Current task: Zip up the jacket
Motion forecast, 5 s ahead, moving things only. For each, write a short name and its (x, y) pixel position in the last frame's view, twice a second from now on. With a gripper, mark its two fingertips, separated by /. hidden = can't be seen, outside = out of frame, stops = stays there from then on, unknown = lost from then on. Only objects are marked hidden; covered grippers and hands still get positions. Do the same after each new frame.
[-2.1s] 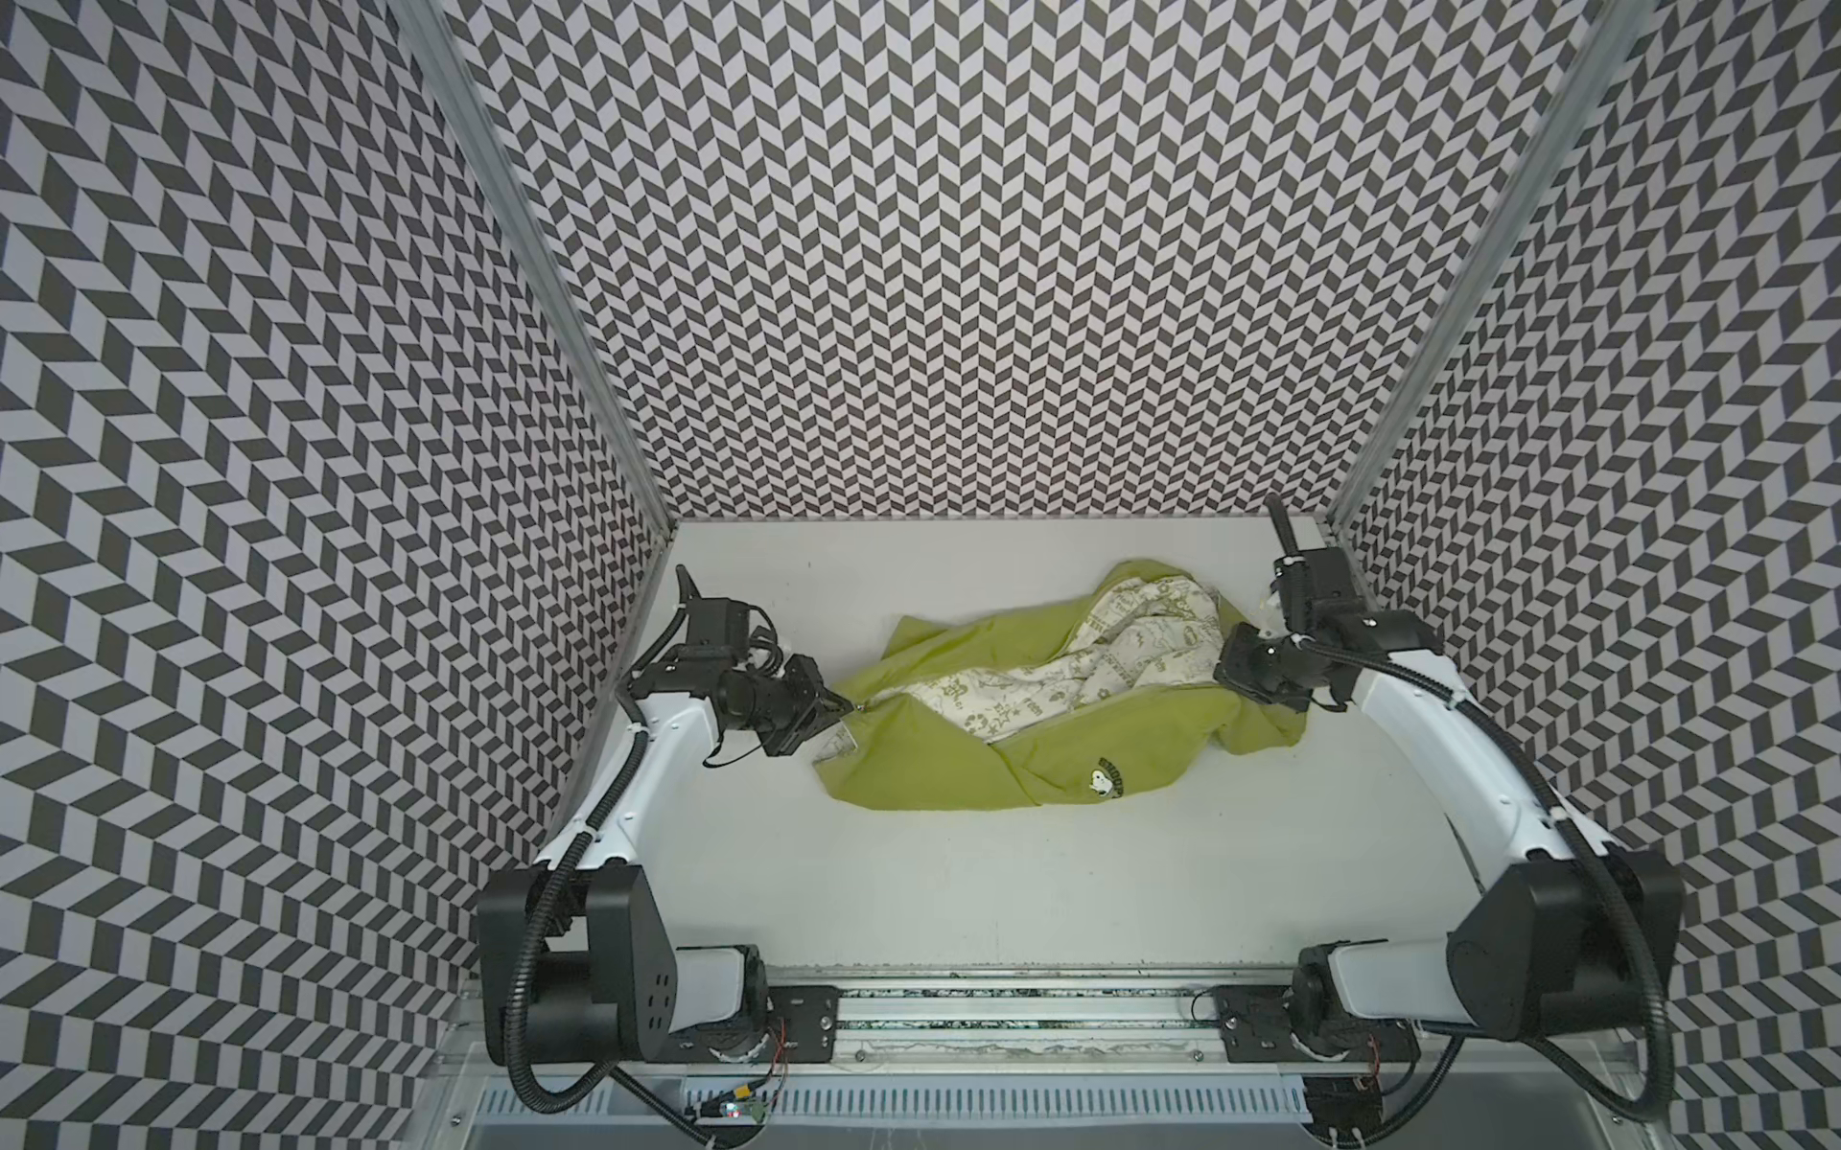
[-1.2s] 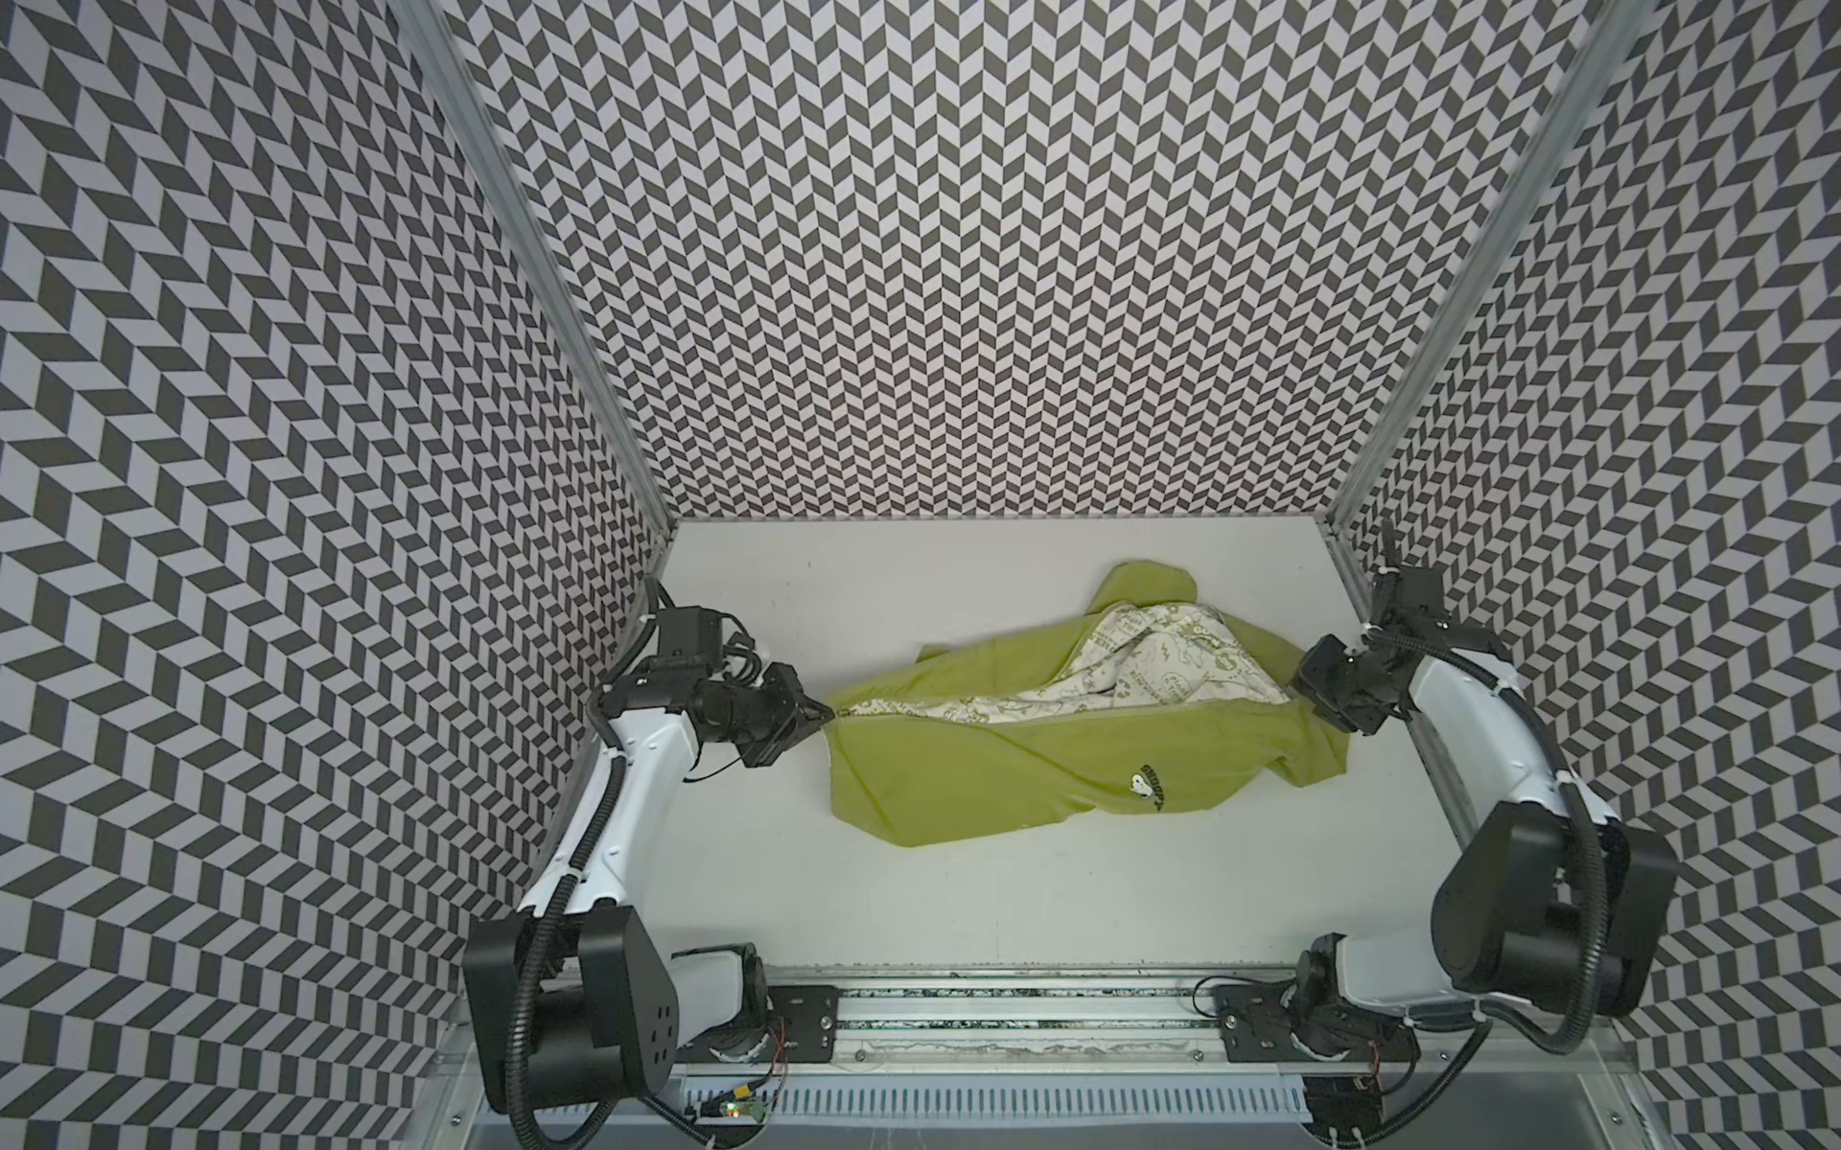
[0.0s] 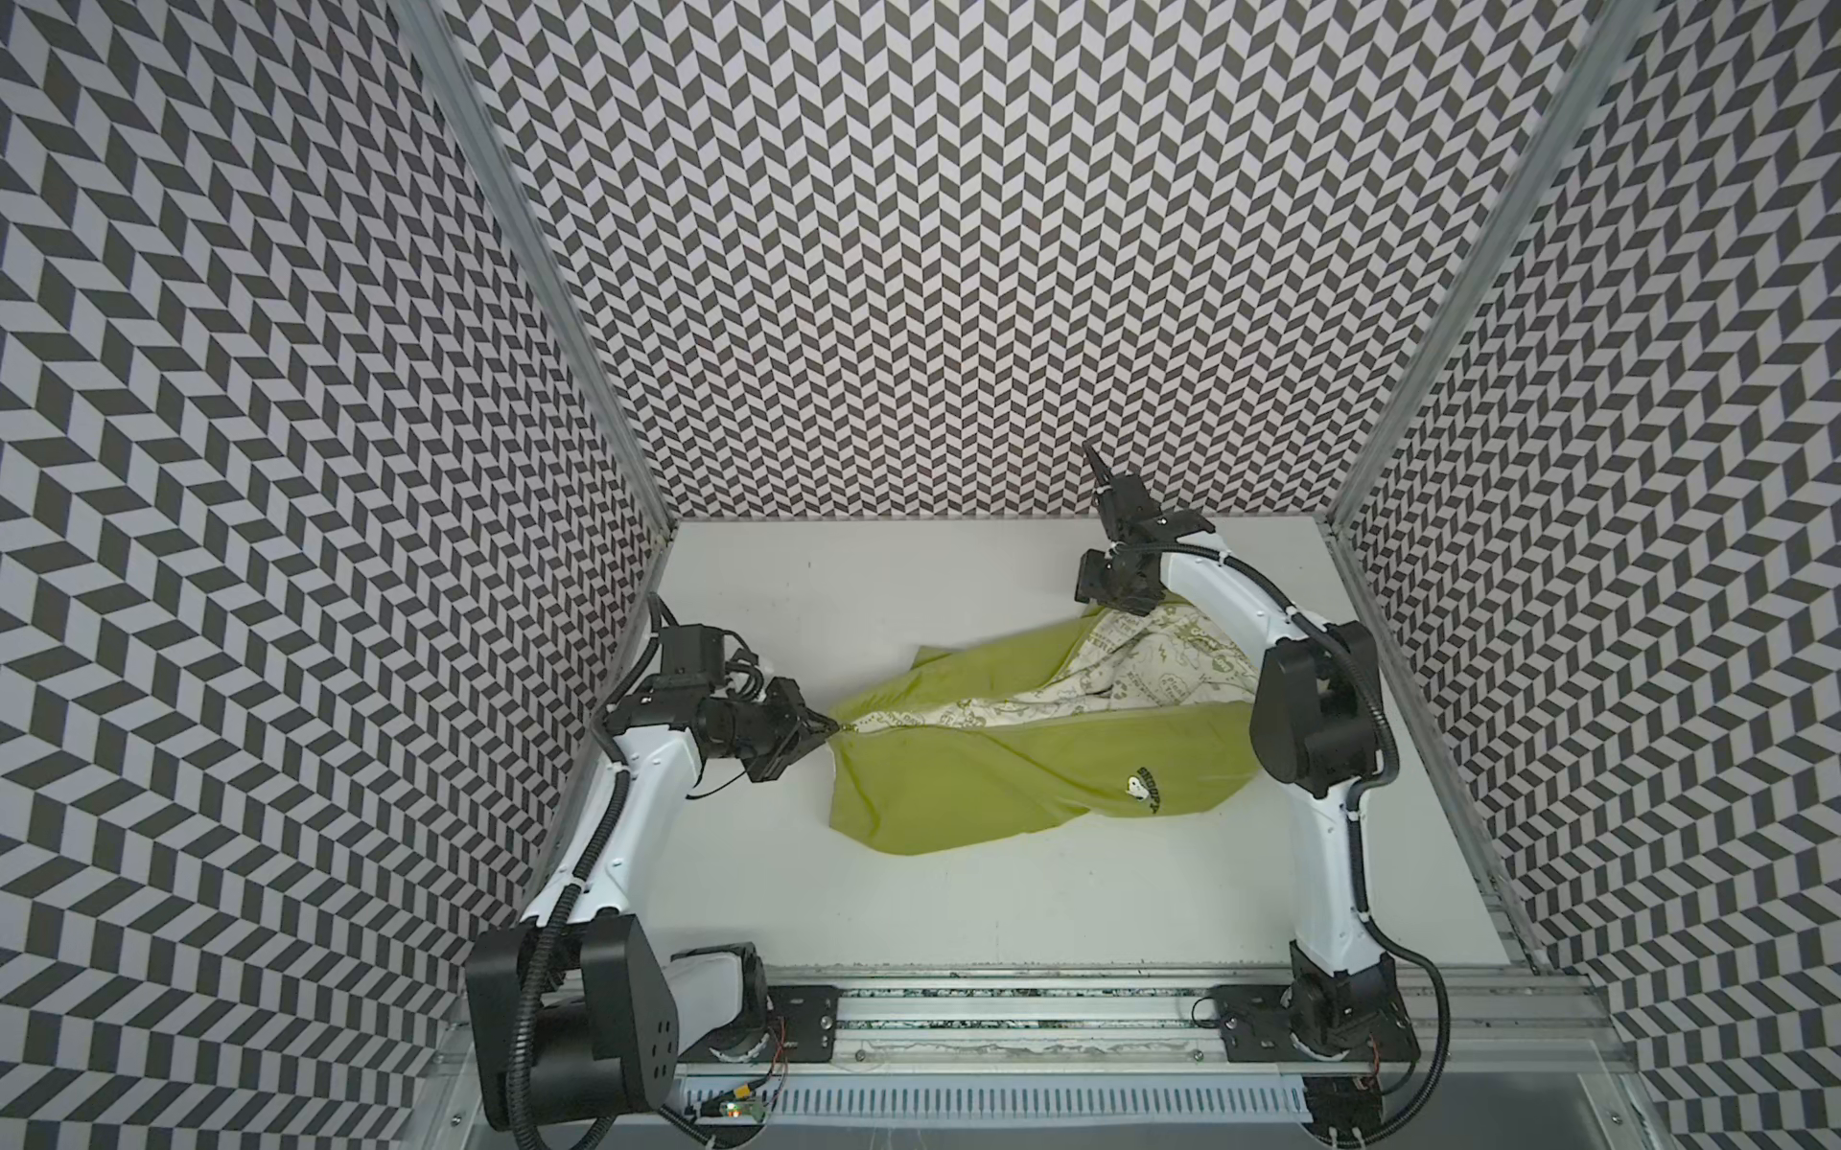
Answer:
robot's left gripper: (836, 728)/(837, 728) (837, 734)/(838, 733) (837, 734)/(838, 733) (837, 732)/(838, 731) (842, 724)/(842, 723) (843, 718)/(844, 717) (843, 716)/(844, 715) (844, 716)/(844, 715) (844, 716)/(844, 715) (842, 693)/(843, 692) (838, 683)/(839, 682)
robot's right gripper: (1084, 588)/(1119, 597) (1103, 617)/(1127, 626) (1119, 626)/(1122, 628) (1150, 597)/(1150, 597) (1233, 679)/(1233, 679) (1230, 732)/(1261, 757) (1252, 657)/(1310, 701) (1230, 693)/(1261, 717) (1221, 699)/(1248, 721) (1245, 641)/(1245, 641) (1263, 636)/(1263, 636)

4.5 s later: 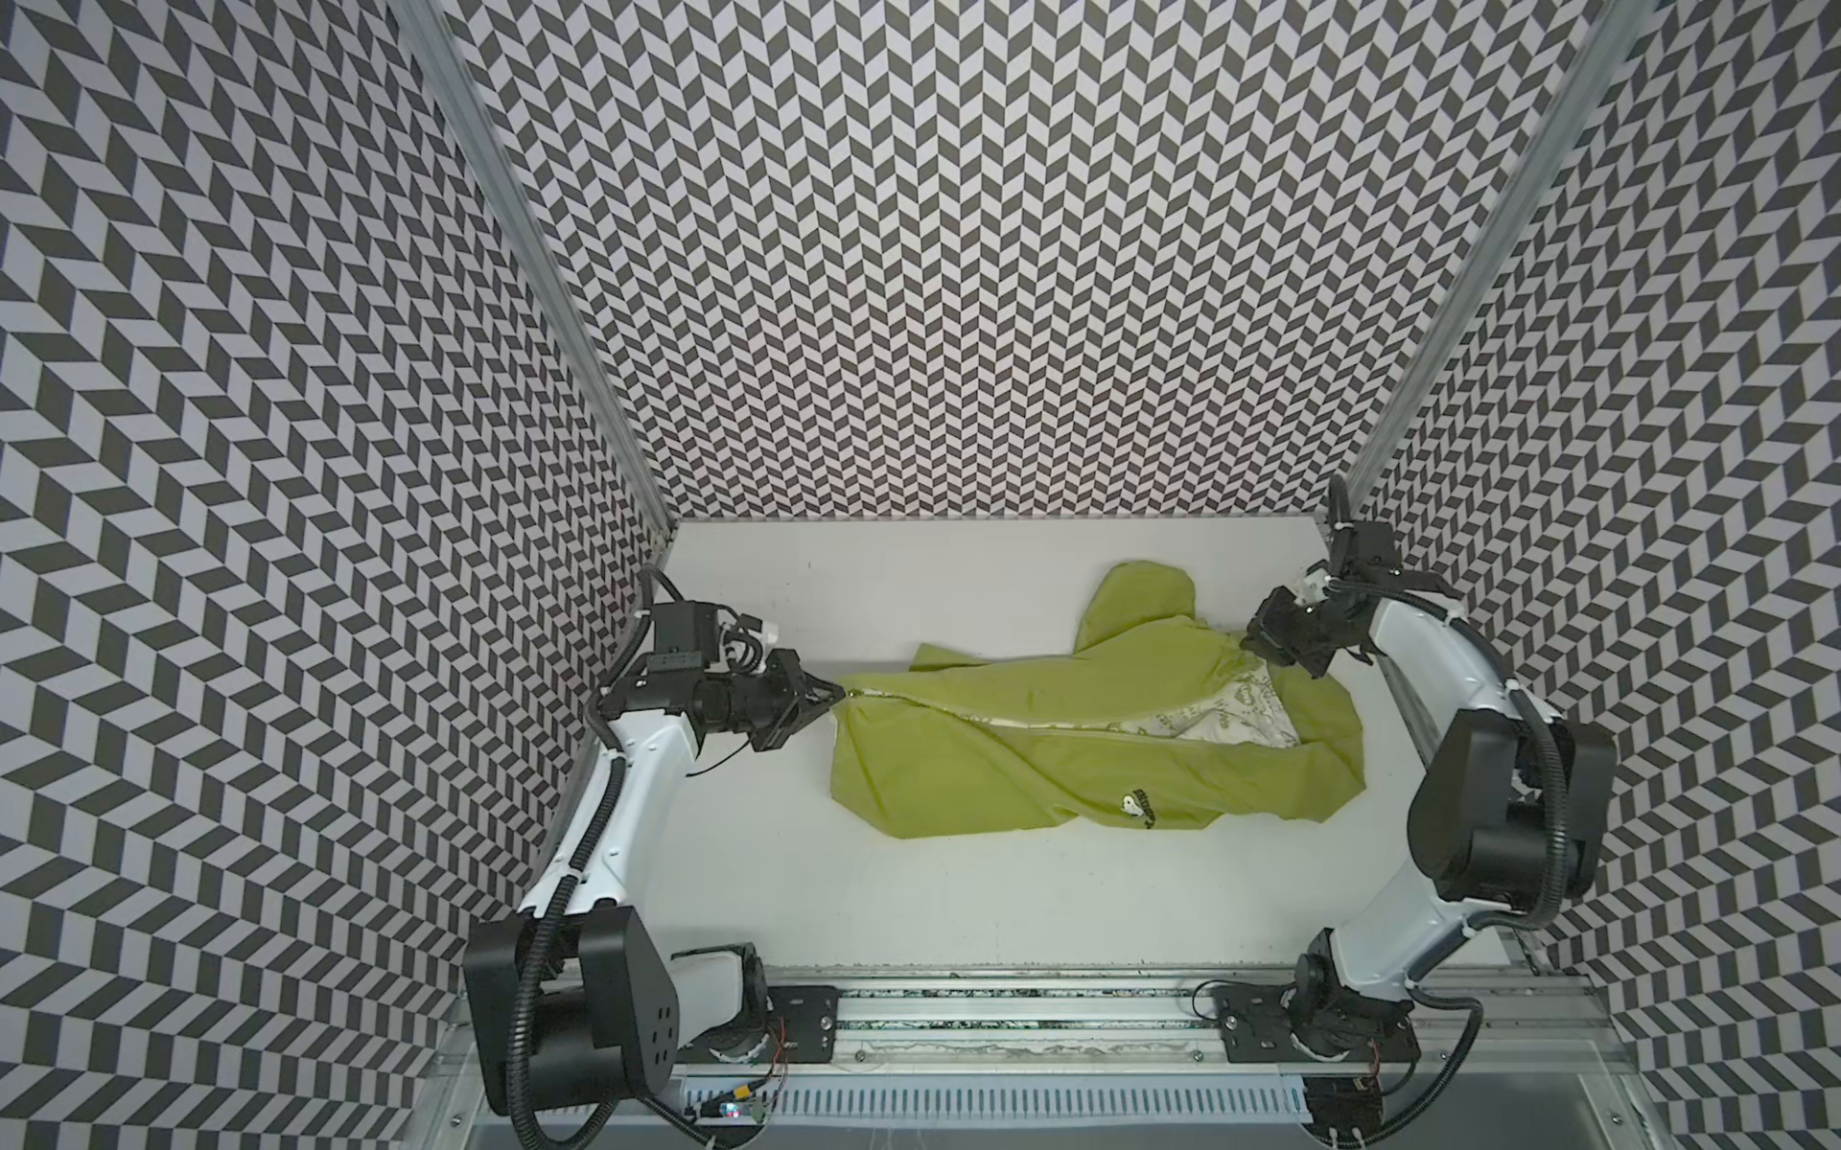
robot's left gripper: (842, 693)/(843, 692) (838, 683)/(839, 682) (835, 688)/(836, 687) (840, 686)/(840, 685) (842, 687)/(843, 686) (835, 689)/(836, 688) (842, 691)/(843, 691) (865, 694)/(866, 693) (855, 718)/(858, 715) (853, 740)/(865, 729) (846, 746)/(859, 730)
robot's right gripper: (1245, 641)/(1245, 641) (1263, 636)/(1263, 636) (1257, 659)/(1289, 681) (1262, 713)/(1300, 733) (1276, 736)/(1284, 740) (1319, 718)/(1319, 718) (1292, 726)/(1292, 727) (1283, 653)/(1330, 686) (1140, 648)/(1186, 667) (1119, 666)/(1163, 685) (1118, 665)/(1161, 684)

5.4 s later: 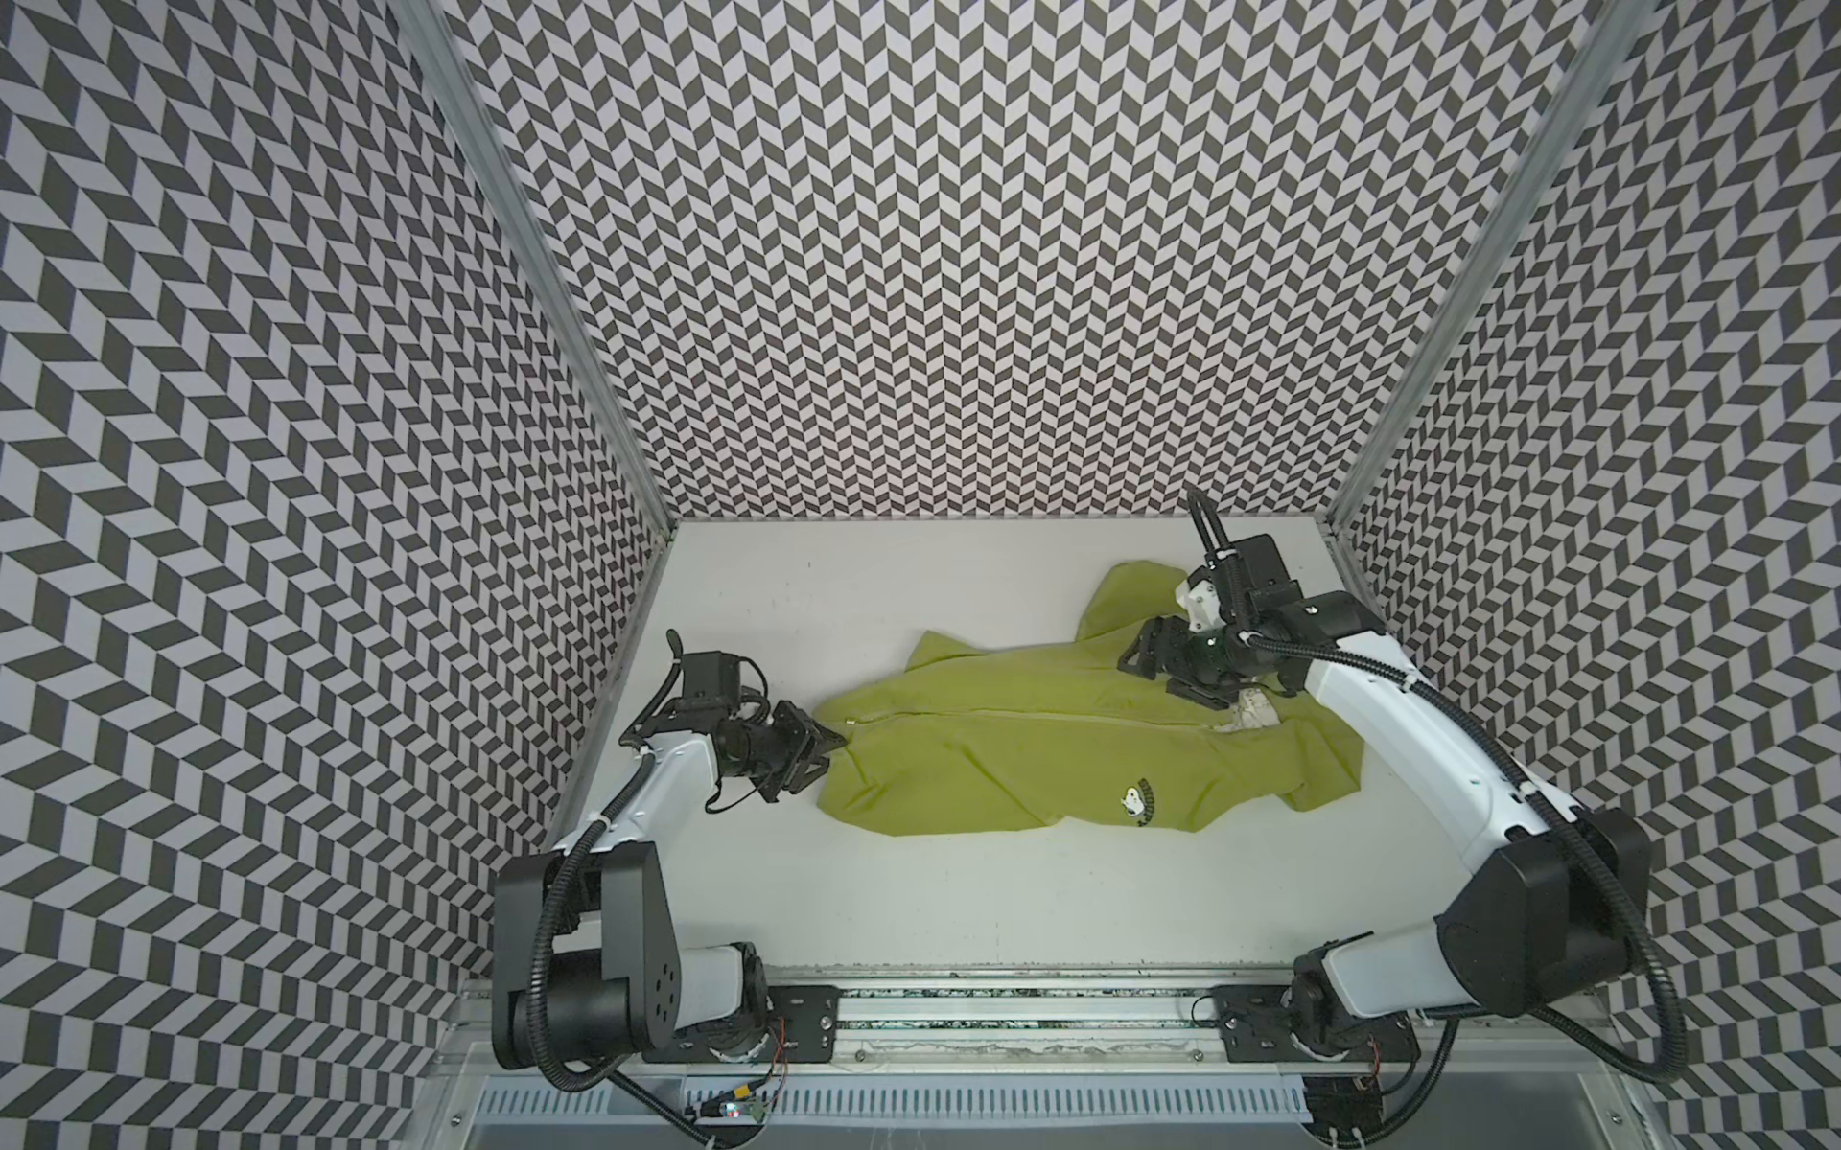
robot's left gripper: (836, 761)/(847, 740) (837, 736)/(845, 715) (840, 737)/(846, 718) (850, 702)/(850, 701) (913, 641)/(913, 640) (960, 620)/(960, 620) (961, 609)/(961, 608) (960, 614)/(960, 614) (959, 617)/(960, 615) (958, 630)/(960, 622) (950, 649)/(950, 649)
robot's right gripper: (1118, 665)/(1161, 684) (1119, 666)/(1162, 685) (1120, 666)/(1163, 685) (1115, 662)/(1157, 681) (1038, 629)/(1058, 645) (989, 636)/(1005, 662) (966, 608)/(976, 646) (965, 604)/(969, 626) (966, 617)/(968, 623) (953, 631)/(954, 633) (957, 636)/(979, 658)

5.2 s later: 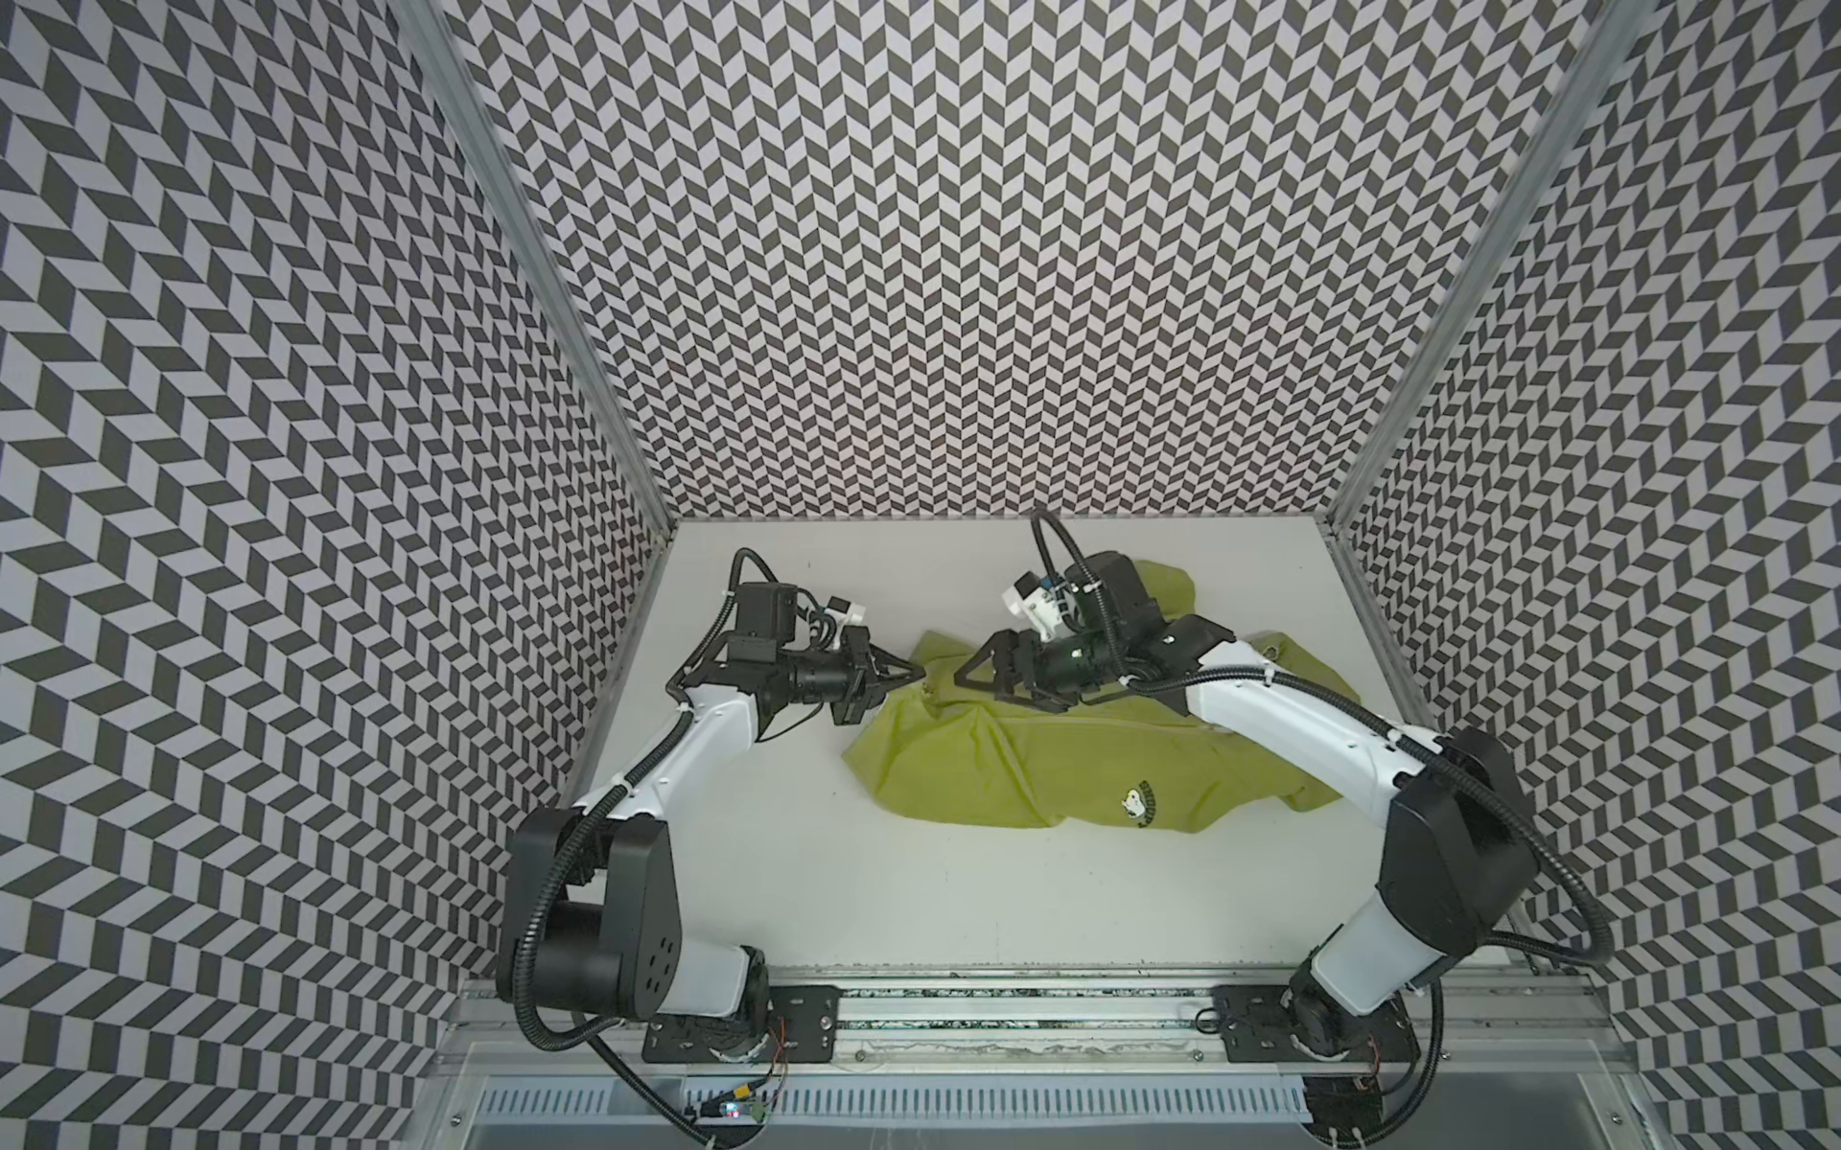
robot's left gripper: (924, 674)/(924, 673) (902, 672)/(902, 672) (912, 663)/(912, 662) (917, 657)/(917, 657) (916, 677)/(925, 653) (930, 688)/(940, 670) (922, 689)/(933, 676) (929, 697)/(937, 688) (940, 689)/(940, 688) (950, 663)/(950, 662) (955, 632)/(955, 632)
robot's right gripper: (954, 688)/(988, 697) (939, 760)/(981, 730) (910, 740)/(939, 698) (912, 701)/(915, 698) (915, 703)/(915, 703) (915, 711)/(916, 711) (917, 714)/(918, 714) (920, 716)/(920, 716) (942, 712)/(963, 687) (986, 626)/(995, 634) (967, 615)/(969, 632)

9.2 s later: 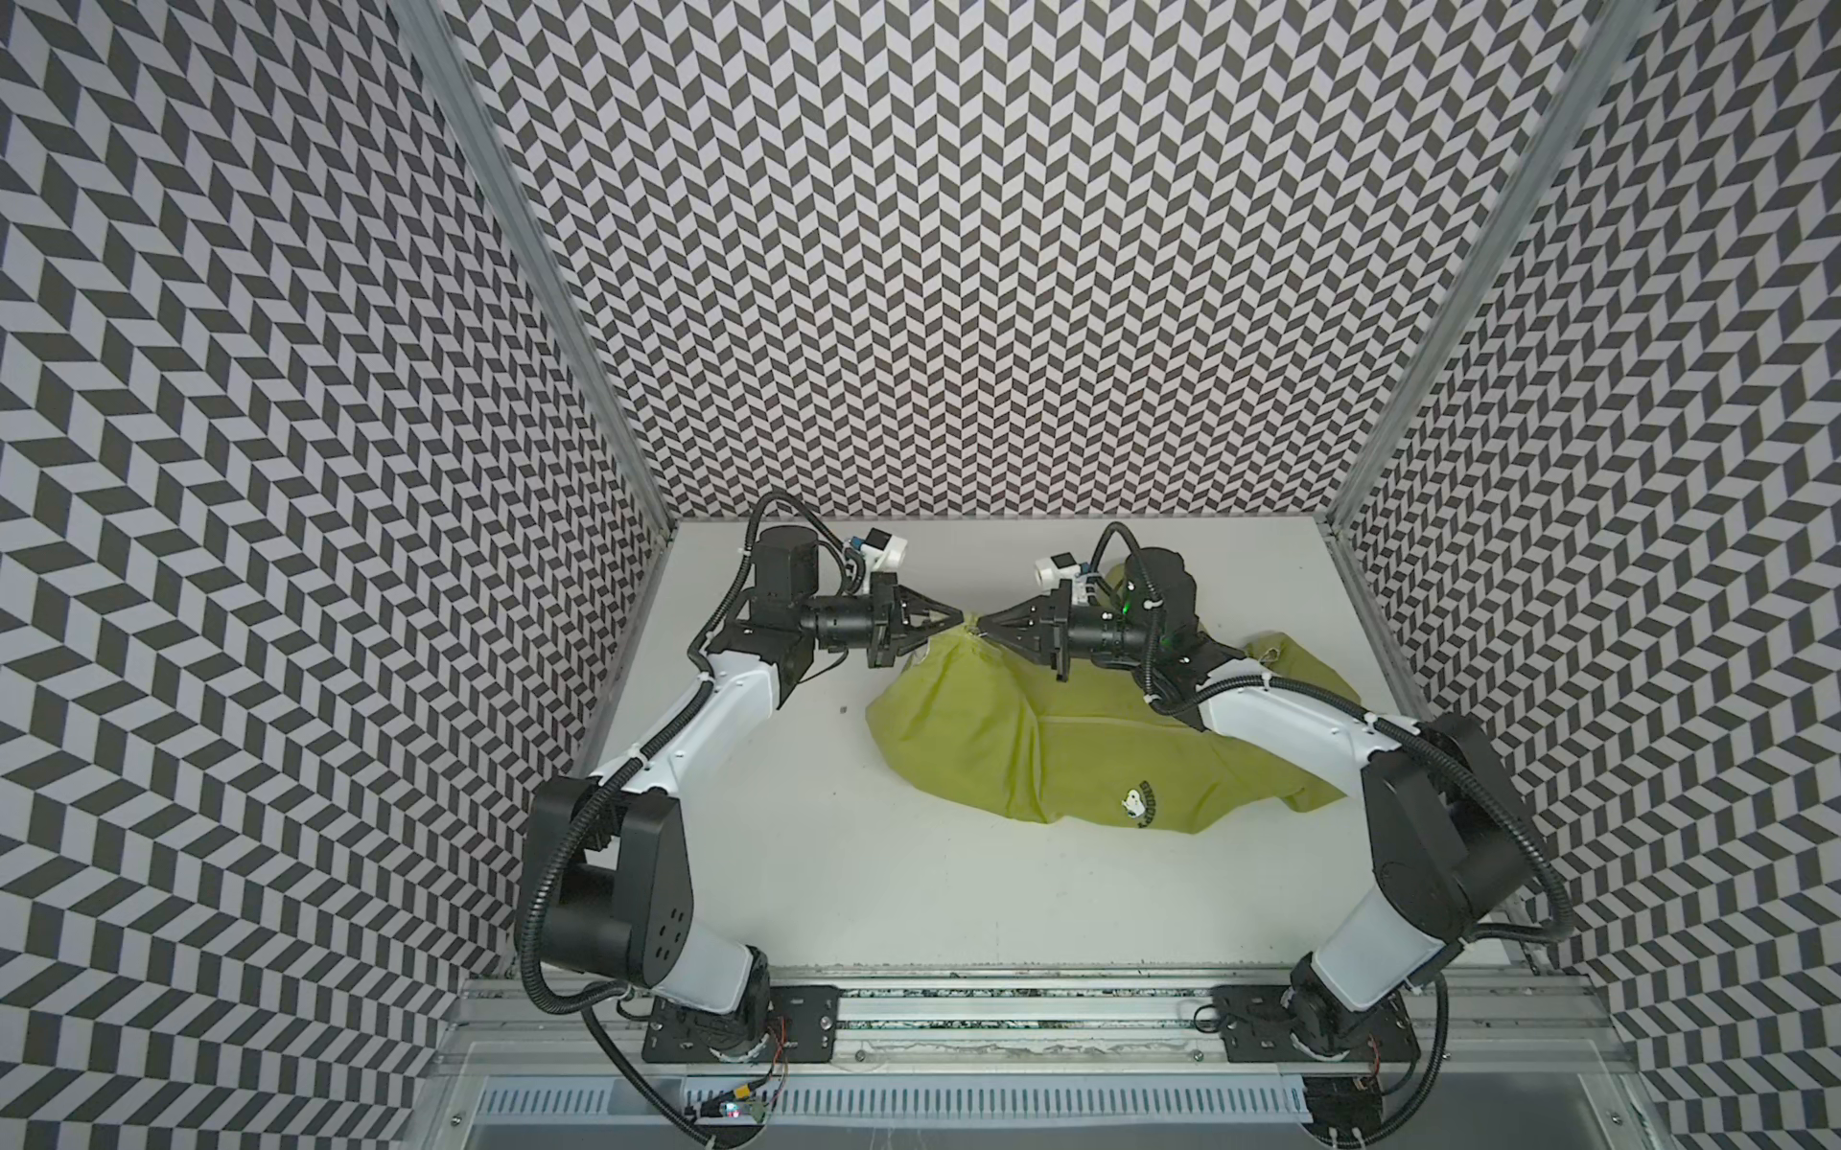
robot's left gripper: (963, 619)/(964, 618) (963, 629)/(965, 623) (958, 630)/(958, 630) (944, 634)/(944, 633) (941, 634)/(942, 634) (943, 630)/(943, 630) (942, 629)/(943, 628) (942, 628)/(942, 628) (937, 626)/(937, 625) (927, 630)/(927, 630) (911, 632)/(911, 632)
robot's right gripper: (978, 632)/(978, 632) (975, 632)/(975, 632) (974, 634)/(974, 634) (972, 643)/(972, 643) (968, 643)/(968, 643) (962, 638)/(963, 643) (963, 640)/(963, 647) (964, 646)/(964, 646) (976, 646)/(976, 646) (987, 658)/(987, 658) (1015, 644)/(1016, 644)

